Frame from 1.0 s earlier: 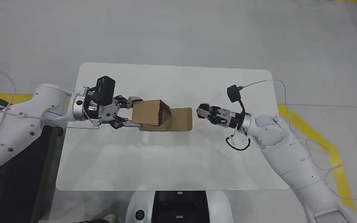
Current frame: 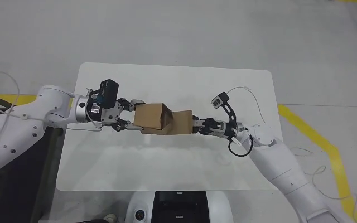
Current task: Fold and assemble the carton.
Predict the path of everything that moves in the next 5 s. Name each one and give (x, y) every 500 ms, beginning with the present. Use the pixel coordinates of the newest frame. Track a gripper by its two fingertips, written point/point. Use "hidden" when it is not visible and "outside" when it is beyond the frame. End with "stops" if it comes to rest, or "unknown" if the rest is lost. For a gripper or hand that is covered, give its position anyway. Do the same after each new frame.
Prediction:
brown cardboard carton: (160, 119) (157, 122) (156, 122) (156, 121) (154, 121) (152, 121) (151, 120) (150, 118) (151, 117) (152, 116) (155, 116)
robot's right gripper: (187, 122)/(187, 122) (179, 123)/(178, 123) (176, 121)/(174, 123) (176, 122)/(174, 124) (172, 125)/(171, 126) (168, 123)/(168, 123) (163, 121)/(163, 122) (165, 117)/(163, 119) (159, 119)/(156, 122) (169, 116)/(164, 118) (167, 120)/(161, 121)

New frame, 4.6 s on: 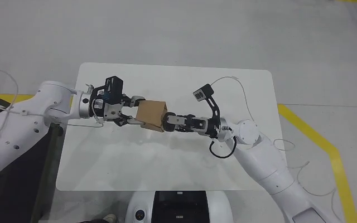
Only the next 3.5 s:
brown cardboard carton: (152, 115) (156, 116) (159, 116) (163, 115) (166, 113) stops
robot's left gripper: (146, 101)/(144, 124) (145, 105)/(144, 126) (150, 108)/(151, 127) (159, 104)/(161, 120) (160, 102)/(162, 121) (152, 87)/(155, 118) (133, 71)/(140, 106) (125, 67)/(135, 105)
robot's right gripper: (168, 119)/(162, 121) (173, 116)/(166, 116) (192, 117)/(182, 113) (208, 124)/(196, 112) (213, 126)/(202, 111) (209, 123)/(210, 102) (219, 106)/(238, 81) (225, 100)/(252, 75)

